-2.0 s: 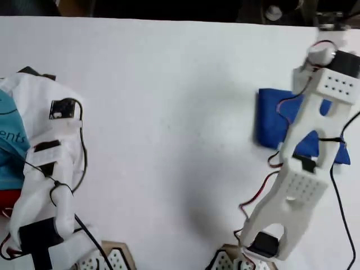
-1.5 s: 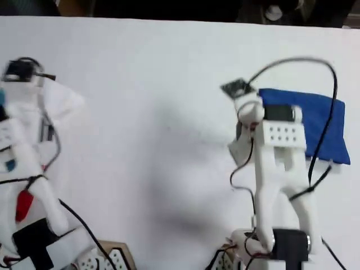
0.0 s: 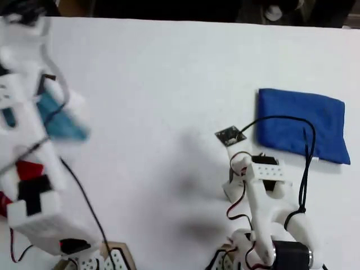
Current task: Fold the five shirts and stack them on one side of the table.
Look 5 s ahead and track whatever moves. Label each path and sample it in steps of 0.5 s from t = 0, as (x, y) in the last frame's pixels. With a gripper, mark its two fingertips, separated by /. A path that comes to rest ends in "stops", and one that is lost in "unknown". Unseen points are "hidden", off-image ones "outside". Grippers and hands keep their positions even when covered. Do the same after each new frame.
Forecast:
teal printed shirt: (38, 115) (98, 115) (157, 114) (160, 133) (151, 142) (146, 145) (146, 146) (147, 151) (163, 161) (176, 170) (175, 170)
left gripper: (38, 97)/(33, 96) (83, 100)/(77, 98) (128, 103)/(122, 101) (120, 131)/(115, 128) (87, 170)/(81, 168) (79, 177)/(74, 174) (82, 175)/(73, 172) (96, 167)/(74, 166) (117, 161)/(95, 161) (132, 156)/(111, 158) (117, 158)/(104, 158)
right gripper: (235, 203)/(241, 200) (235, 203)/(241, 200) (235, 203)/(241, 200) (235, 194)/(244, 190) (223, 149)/(242, 142) (176, 125)/(194, 118) (165, 126)/(180, 120) (180, 127)/(186, 125) (227, 151)/(233, 149) (260, 167)/(267, 165) (241, 156)/(253, 152)

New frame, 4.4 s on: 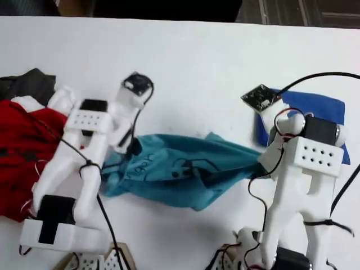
teal printed shirt: (177, 170) (176, 170) (175, 170) (174, 168) (174, 167) (173, 161) (168, 136) (185, 142) (193, 154) (194, 158) (196, 157)
left gripper: (135, 155)/(112, 158) (120, 158)/(105, 158) (105, 160)/(98, 158) (117, 145)/(103, 142) (125, 135)/(111, 133) (118, 125)/(112, 123) (108, 86)/(102, 83) (93, 112)/(87, 109) (100, 131)/(95, 128) (141, 129)/(130, 125) (173, 127)/(160, 123)
right gripper: (264, 169)/(270, 168) (245, 158)/(256, 155) (225, 146)/(242, 142) (211, 137)/(231, 133) (203, 136)/(218, 133) (204, 133)/(211, 131) (214, 95)/(221, 93) (235, 111)/(242, 109) (241, 167)/(248, 164) (257, 206)/(277, 206) (275, 218)/(305, 220)

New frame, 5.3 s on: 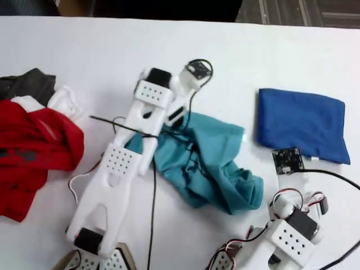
teal printed shirt: (196, 157) (172, 150) (165, 161) (162, 165) (161, 164) (161, 165) (160, 165) (160, 165) (160, 165) (161, 166) (161, 168)
left gripper: (173, 129)/(167, 125) (125, 121)/(119, 119) (105, 155)/(95, 151) (123, 139)/(108, 136) (142, 122)/(130, 119) (134, 129)/(127, 126) (122, 153)/(115, 150) (129, 149)/(117, 145) (138, 133)/(124, 130) (127, 143)/(121, 141) (112, 176)/(102, 171)

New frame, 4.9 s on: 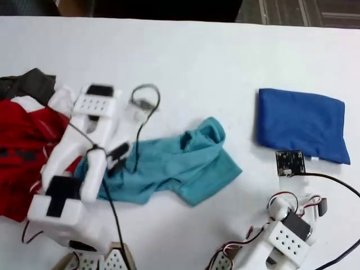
teal printed shirt: (160, 168) (165, 169) (165, 169) (165, 169) (165, 169) (165, 169) (164, 169) (164, 169) (164, 169) (164, 168) (153, 160)
left gripper: (112, 174)/(105, 170) (111, 181)/(90, 174) (111, 183)/(90, 176) (104, 181)/(89, 176) (92, 177)/(85, 174) (91, 186)/(83, 181) (97, 191)/(85, 179) (104, 202)/(97, 183) (100, 185)/(95, 173) (97, 168)/(92, 163) (89, 123)/(85, 118)
right gripper: (273, 219)/(300, 223) (273, 219)/(300, 223) (273, 219)/(300, 223) (273, 219)/(300, 223) (273, 219)/(300, 223) (273, 219)/(300, 223) (273, 219)/(300, 223) (273, 219)/(300, 223) (273, 219)/(300, 223) (273, 219)/(300, 223) (262, 190)/(292, 190)

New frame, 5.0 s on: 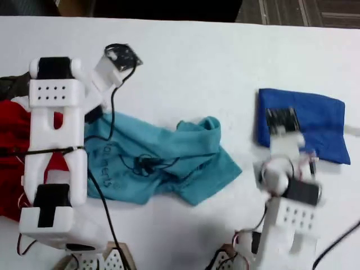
teal printed shirt: (153, 160) (157, 164) (157, 166) (158, 166) (158, 145) (157, 119) (154, 129) (152, 139) (150, 146) stops
left gripper: (89, 123)/(85, 118) (84, 148)/(79, 145) (84, 153)/(79, 150) (83, 153)/(78, 150) (86, 125)/(81, 122) (90, 93)/(84, 90) (88, 119)/(82, 116) (86, 146)/(81, 142) (85, 162)/(80, 159) stops
right gripper: (262, 190)/(292, 190) (205, 117)/(230, 110) (178, 133)/(197, 125) (183, 141)/(193, 136) (202, 108)/(208, 106) (216, 76)/(224, 73) (208, 113)/(219, 107) (199, 150)/(214, 141) (199, 172)/(218, 161) (214, 170)/(234, 162) (212, 178)/(228, 171)

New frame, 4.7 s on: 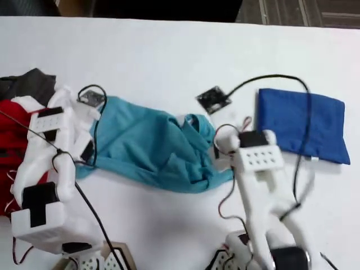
right gripper: (220, 170)/(241, 162) (207, 184)/(219, 178) (192, 197)/(202, 187) (183, 199)/(191, 190) (183, 173)/(188, 168) (186, 156)/(192, 152) (186, 167)/(192, 163) (185, 164)/(191, 160) (180, 167)/(186, 162) (186, 156)/(197, 149) (201, 137)/(218, 127)

